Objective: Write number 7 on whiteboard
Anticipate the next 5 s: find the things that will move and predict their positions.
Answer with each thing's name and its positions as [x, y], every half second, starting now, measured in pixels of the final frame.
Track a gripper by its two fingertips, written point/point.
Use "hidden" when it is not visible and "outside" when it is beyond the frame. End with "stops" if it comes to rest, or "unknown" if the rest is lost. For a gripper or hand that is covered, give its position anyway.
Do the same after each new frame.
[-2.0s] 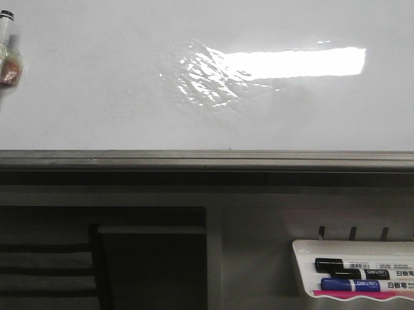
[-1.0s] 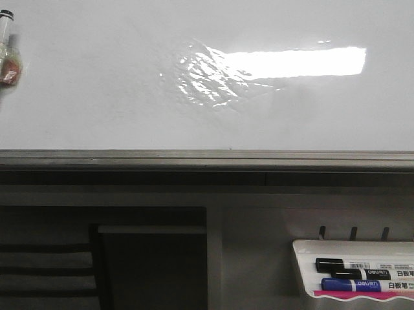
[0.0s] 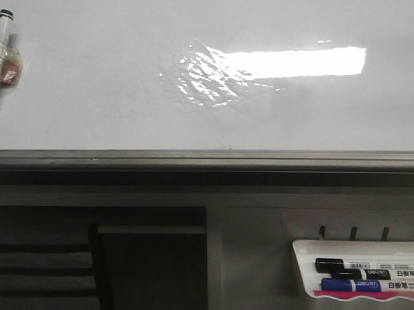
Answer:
whiteboard marker with taped red magnet: [6, 57] [6, 57] [6, 57] [6, 57] [6, 57] [6, 57] [6, 55] [10, 74] [76, 75] [155, 68] [156, 68]
left gripper: outside outside outside outside outside [8, 94]/[6, 71] [7, 85]/[3, 68] [2, 105]/[1, 74] [48, 116]/[43, 80] [114, 127]/[113, 76] [115, 125]/[114, 74]
right gripper: outside outside outside outside outside outside outside outside outside [305, 31]/[303, 5] [262, 44]/[261, 18]

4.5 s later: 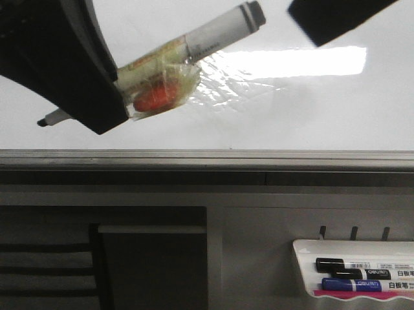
whiteboard marker with taped red magnet: [155, 68] [156, 68] [156, 67] [157, 66] [233, 42] [310, 19] [322, 14] [277, 42] [290, 65] [283, 117] [273, 73]
left gripper: [114, 127]/[113, 76] [115, 125]/[114, 74] [116, 123]/[115, 72] [117, 121]/[116, 70] outside outside [1, 23]/[0, 13] [5, 14]/[0, 3] [7, 11]/[0, 1] [19, 9]/[9, 1] [85, 46]/[79, 14]
right gripper: [305, 31]/[303, 5] [262, 44]/[261, 18] [219, 58]/[220, 31] [176, 71]/[179, 44] [253, 46]/[254, 26] [330, 22]/[329, 7] [332, 10]/[335, 0] [282, 38]/[287, 24] [296, 61]/[301, 46] [290, 114]/[294, 97] [291, 72]/[291, 47]

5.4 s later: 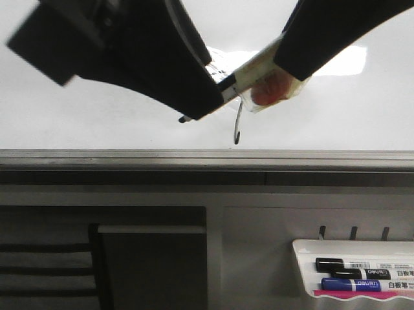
whiteboard marker with taped red magnet: [265, 70] [264, 69] [200, 56] [94, 36] [2, 23] [5, 57] [5, 63] stops
left gripper: [210, 111]/[207, 61] [221, 121]/[215, 73] outside outside outside outside [0, 101]/[1, 61] outside outside outside outside

